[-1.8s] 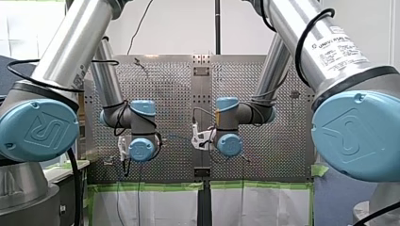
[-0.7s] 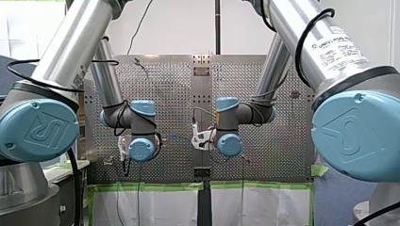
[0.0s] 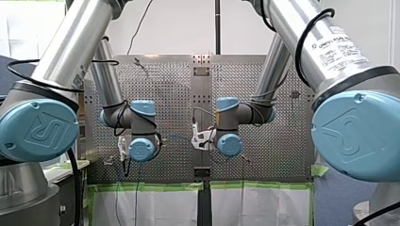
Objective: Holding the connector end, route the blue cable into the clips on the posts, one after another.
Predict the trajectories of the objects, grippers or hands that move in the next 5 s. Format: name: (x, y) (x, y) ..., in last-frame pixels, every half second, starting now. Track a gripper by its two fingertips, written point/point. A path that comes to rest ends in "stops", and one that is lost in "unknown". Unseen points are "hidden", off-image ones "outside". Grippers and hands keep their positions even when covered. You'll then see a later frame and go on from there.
left gripper: (166, 139)/(164, 141) (166, 139)/(164, 141) (166, 139)/(164, 141) (166, 139)/(164, 141) (166, 139)/(164, 141) (166, 139)/(164, 141) (166, 139)/(164, 141) (165, 142)/(163, 144) (162, 151)/(159, 154) (161, 152)/(158, 155) (163, 143)/(160, 147)
right gripper: (209, 137)/(209, 140) (209, 137)/(209, 140) (209, 137)/(209, 140) (209, 137)/(209, 140) (209, 137)/(209, 140) (209, 137)/(209, 140) (209, 137)/(209, 140) (208, 139)/(208, 142) (207, 151)/(207, 154) (204, 149)/(204, 152) (199, 135)/(199, 138)

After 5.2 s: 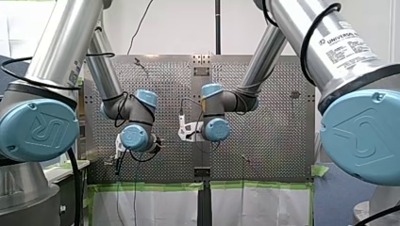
blue cable: (136, 176) (132, 165) (127, 154) (128, 147) (125, 142) (119, 138) (118, 134) (115, 133) (108, 132) (103, 132) (107, 132)
left gripper: (164, 140)/(161, 144) (160, 117)/(158, 121) (156, 94)/(154, 98) (152, 75)/(151, 79) (149, 66)/(147, 70) (146, 61)/(144, 65) (143, 54)/(142, 59) (142, 51)/(140, 55) (138, 51)/(137, 56) (135, 54)/(133, 59) (133, 55)/(132, 60)
right gripper: (197, 129)/(197, 132) (196, 114)/(196, 118) (195, 100)/(195, 103) (192, 94)/(192, 97) (189, 85)/(189, 88) (185, 72)/(185, 75) (180, 64)/(180, 67) (177, 62)/(177, 65) (174, 61)/(174, 64) stops

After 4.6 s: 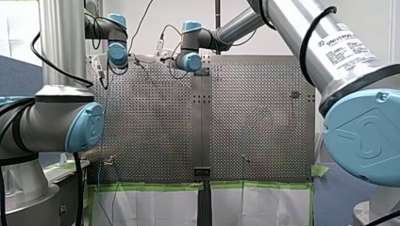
blue cable: (102, 132) (108, 132) (113, 132) (114, 132) (112, 132) (113, 132) (114, 132) (118, 132) (122, 133) stops
left gripper: (134, 55)/(132, 59) (133, 55)/(132, 60) (132, 56)/(131, 61) (132, 57)/(131, 62) (132, 59)/(131, 63) (133, 59)/(131, 64) (133, 60)/(132, 64) (133, 62)/(132, 66) (129, 71)/(127, 75) (129, 74)/(126, 78) (129, 74)/(126, 78)
right gripper: (172, 60)/(172, 63) (172, 61)/(172, 64) (172, 62)/(172, 66) (173, 64)/(173, 67) (175, 66)/(175, 69) (178, 67)/(178, 70) stops

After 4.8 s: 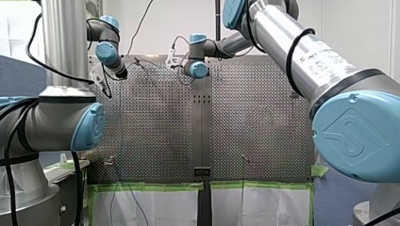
blue cable: (121, 133) (124, 133) (131, 133) (127, 131) (124, 130) (125, 130) (127, 130) (128, 130) (126, 130) (129, 130) (131, 130)
left gripper: (129, 74)/(126, 78) (130, 74)/(127, 78) (131, 73)/(127, 77) (134, 67)/(131, 71) (138, 61)/(135, 65) (139, 62)/(136, 65) (140, 62)/(137, 66) (141, 62)/(138, 66) (146, 63)/(143, 67) (150, 63)/(147, 67) (152, 62)/(149, 66)

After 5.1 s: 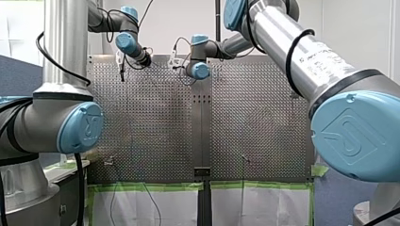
left gripper: (152, 62)/(149, 66) (151, 62)/(148, 65) (151, 61)/(148, 65) (151, 61)/(148, 65) (151, 62)/(148, 65) (152, 62)/(149, 66) (159, 71)/(156, 76) (164, 79)/(161, 83) (170, 89)/(167, 94) (175, 98)/(172, 103) (179, 109)/(176, 114)
right gripper: (181, 66)/(181, 69) (181, 66)/(181, 69) (181, 66)/(181, 69) (181, 66)/(181, 70) (181, 68)/(181, 71) (182, 71)/(182, 74) (185, 80)/(185, 83) (188, 87)/(188, 91) (190, 95)/(190, 98) (194, 103)/(194, 107) (198, 112)/(198, 115)

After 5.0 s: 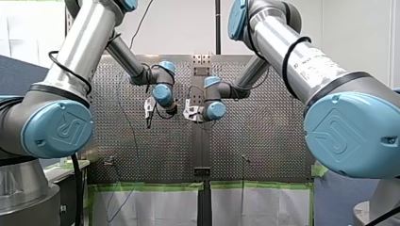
blue cable: (130, 125) (127, 120) (127, 115) (137, 108) (146, 103) (152, 103) (157, 103) (161, 103) (166, 105) (169, 105) (171, 106)
left gripper: (179, 109)/(176, 114) (185, 125)/(182, 129) (191, 136)/(188, 140) (198, 148)/(195, 152) (205, 158)/(202, 162) (213, 161)/(210, 166) (219, 163)/(217, 167) (226, 163)/(223, 168) (232, 167)/(230, 172) (239, 165)/(236, 170) (245, 163)/(243, 168)
right gripper: (198, 112)/(198, 115) (204, 121)/(204, 124) (210, 130)/(210, 133) (216, 140)/(216, 143) (222, 150)/(222, 153) (227, 160)/(227, 163) (235, 161)/(235, 164) (247, 159)/(247, 163) (259, 160)/(259, 163) (262, 159)/(262, 162) (265, 159)/(265, 162)

